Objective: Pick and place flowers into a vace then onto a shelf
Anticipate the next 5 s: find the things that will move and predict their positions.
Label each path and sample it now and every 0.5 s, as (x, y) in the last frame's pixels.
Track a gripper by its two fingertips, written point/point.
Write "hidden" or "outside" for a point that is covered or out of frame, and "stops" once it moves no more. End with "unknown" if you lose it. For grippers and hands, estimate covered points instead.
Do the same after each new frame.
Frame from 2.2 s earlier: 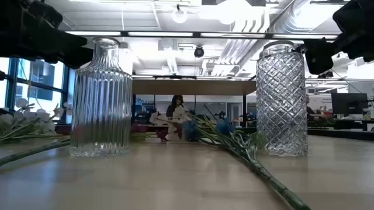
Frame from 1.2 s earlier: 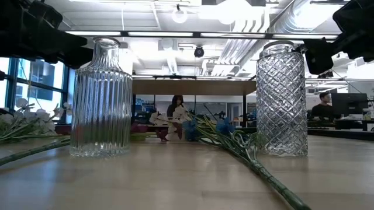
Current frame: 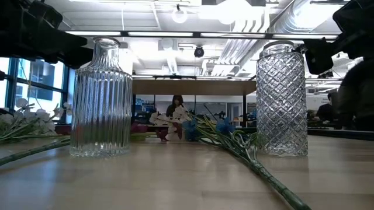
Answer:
diamond-patterned glass vase: (282, 100) (282, 100) (282, 100) (282, 100) (282, 100) (282, 100) (282, 100) (282, 100) (276, 101) (266, 103) (257, 104)
blue flower bunch: (237, 146) (237, 146) (237, 146) (237, 146) (237, 146) (237, 146) (237, 146) (237, 146) (232, 144) (227, 140) (222, 137)
robot's left gripper: (103, 55)/(86, 42) (104, 48)/(87, 21) (104, 47)/(97, 11) (104, 53)/(101, 20) (104, 52)/(101, 18) (104, 57)/(102, 23) (104, 56)/(101, 22) (103, 59)/(101, 25) (102, 64)/(101, 30) (102, 66)/(103, 33) (102, 66)/(104, 35)
robot's right gripper: (338, 19)/(305, 43) (338, 18)/(305, 43) (301, 33)/(288, 53) (286, 39)/(286, 63) (291, 21)/(285, 51) (325, 63)/(327, 88) (361, 93)/(324, 103) (312, 103)/(287, 113) (280, 112)/(267, 118) (248, 105)/(252, 112) (240, 111)/(248, 119)

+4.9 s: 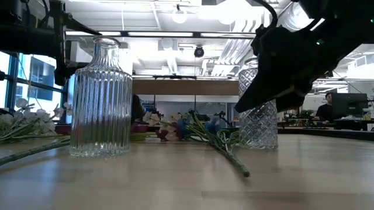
ribbed glass vase: (102, 99) (102, 99) (102, 99) (102, 99) (102, 99) (102, 99) (102, 99) (102, 99) (100, 99) (91, 97) (90, 96)
diamond-patterned glass vase: (258, 105) (258, 103) (271, 103) (293, 103) (317, 103) (331, 103) (334, 102) (337, 101) (344, 99) (365, 97) (373, 97)
robot's left gripper: (102, 66)/(104, 34) (102, 66)/(104, 36) (110, 65)/(112, 33) (119, 59)/(119, 28) (154, 32)/(156, 25) (172, 65)/(182, 53) (177, 59)/(190, 41) (189, 36)/(197, 24) (193, 36)/(210, 14) (202, 79)/(234, 51) (215, 86)/(240, 67)
robot's right gripper: (239, 109)/(247, 118) (245, 112)/(252, 122) (250, 112)/(260, 124) (281, 112)/(287, 121) (301, 113)/(306, 119) (320, 114)/(321, 119) (339, 116)/(333, 122) (322, 111)/(321, 121) (320, 111)/(320, 124) outside/(357, 124) outside/(355, 124)

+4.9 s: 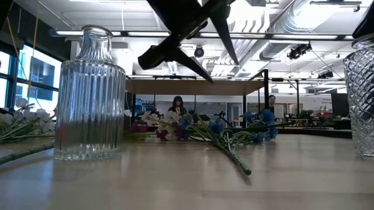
diamond-patterned glass vase: (373, 97) (372, 97) (372, 98) (372, 98) (373, 97) hidden hidden hidden (367, 98) (354, 101) (318, 100)
blue flower bunch: (227, 136) (227, 136) (227, 136) (235, 134) (252, 128) (291, 61) hidden hidden hidden hidden hidden
white flower bunch: (199, 125) (199, 125) (199, 125) (200, 125) (204, 125) (220, 126) (236, 129) (248, 132) stops
robot's left gripper: (212, 82)/(238, 63) (224, 114)/(252, 98) (202, 136)/(231, 127) (205, 147)/(231, 141) (217, 141)/(220, 140) (292, 58)/(296, 54) outside outside outside outside outside
robot's right gripper: outside/(354, 122) outside/(356, 126) (373, 118)/(354, 125) (373, 117)/(354, 124) outside/(366, 122) outside outside outside (362, 111)/(334, 112) (326, 97)/(311, 95) (284, 92)/(275, 93)

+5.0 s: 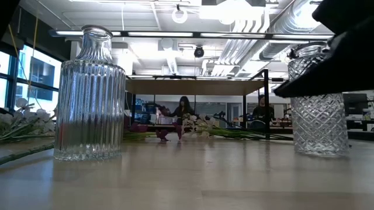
diamond-patterned glass vase: (318, 100) (321, 100) (328, 101) (331, 101) (330, 101) (310, 100) (299, 89) (306, 92) (310, 94) (305, 98) (307, 100)
blue flower bunch: hidden hidden hidden hidden hidden (248, 3) hidden hidden (287, 4) (288, 5) (286, 3)
robot's right gripper: (284, 92)/(275, 93) (296, 102)/(282, 99) (317, 88)/(307, 92) (333, 104)/(319, 105) (331, 113)/(319, 111) (311, 111)/(304, 109) (299, 98)/(294, 101) (313, 101)/(303, 104) (311, 104)/(302, 106) (307, 108)/(299, 110) (309, 111)/(301, 113)

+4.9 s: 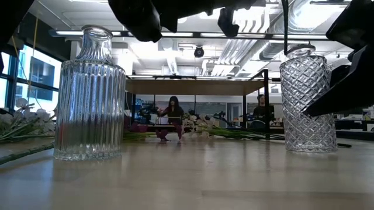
diamond-patterned glass vase: (307, 100) (307, 100) (307, 100) (300, 100) (290, 101) (292, 103) (296, 103) (328, 101) (360, 99) (373, 98) (373, 98)
blue flower bunch: (285, 3) (288, 2) (290, 2) (290, 3) (291, 9) (295, 27) (295, 44) (326, 41) (357, 39) (370, 38) (372, 38)
robot's left gripper: outside outside outside outside outside (303, 14)/(309, 5) (292, 34)/(299, 24) (257, 47)/(264, 40) (259, 59)/(270, 50) (261, 80)/(276, 69) (268, 93)/(276, 85)
robot's right gripper: (309, 111)/(301, 113) (310, 112)/(302, 114) (312, 113)/(303, 114) (299, 111)/(292, 112) (291, 111)/(286, 112) (292, 115)/(287, 114) (302, 118)/(294, 116) (327, 120)/(317, 120) outside/(359, 122) outside/(373, 125) outside

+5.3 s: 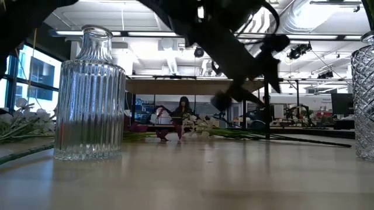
white flower bunch: (248, 132) (248, 133) (244, 134) (229, 135) (229, 135) (229, 135) (224, 134) (235, 116) (265, 61) hidden hidden
robot's left gripper: (266, 106)/(282, 89) (272, 122)/(285, 110) (259, 143)/(273, 135) (220, 112)/(236, 107) (228, 119)/(246, 113) (221, 141)/(255, 131) (213, 142)/(226, 141) (231, 134)/(234, 133) (280, 1)/outside outside outside
robot's right gripper: outside outside outside outside outside/(373, 126) outside/(372, 126) outside/(372, 126) outside/(371, 125) outside/(373, 127) stops

